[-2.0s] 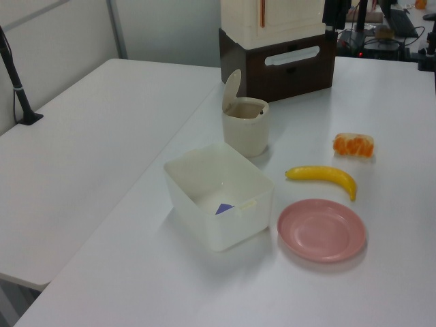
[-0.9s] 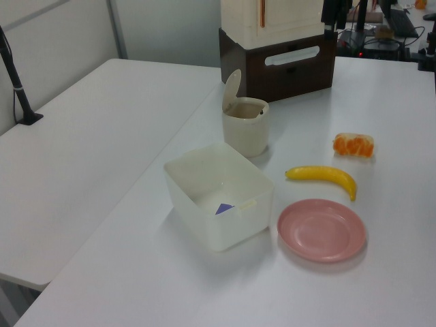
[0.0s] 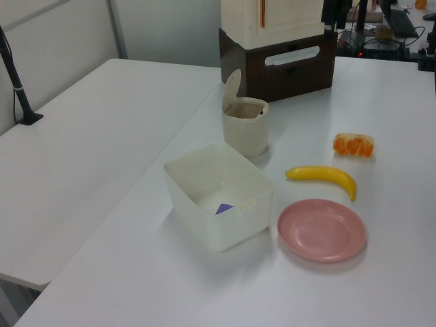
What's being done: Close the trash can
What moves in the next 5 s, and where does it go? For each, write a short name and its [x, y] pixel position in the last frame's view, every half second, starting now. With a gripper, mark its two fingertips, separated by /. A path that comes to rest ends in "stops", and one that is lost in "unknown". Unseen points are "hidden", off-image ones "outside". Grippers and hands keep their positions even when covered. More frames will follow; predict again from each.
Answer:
gripper: [340, 29]/[328, 39] [340, 28]/[328, 38] [340, 28]/[328, 38] [340, 29]/[328, 38] [330, 46]/[329, 47] [290, 59]/[290, 59] [251, 57]/[251, 57] [231, 56]/[231, 56] [223, 78]/[223, 78] [228, 82]/[227, 82] [237, 95]/[237, 95]

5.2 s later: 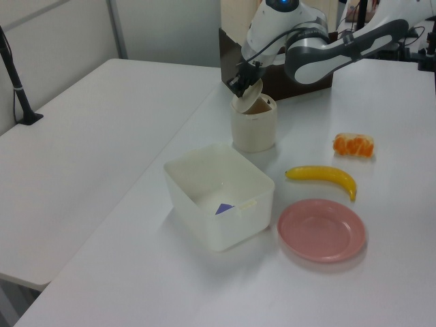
gripper: [239, 94]/[239, 94] [249, 81]/[249, 81] [265, 88]/[264, 88] [270, 96]/[270, 96] [270, 98]/[270, 98] [270, 88]/[270, 88] [307, 52]/[306, 52] [336, 37]/[336, 37] [341, 32]/[335, 38] [336, 29]/[330, 36] [334, 36]/[329, 45]

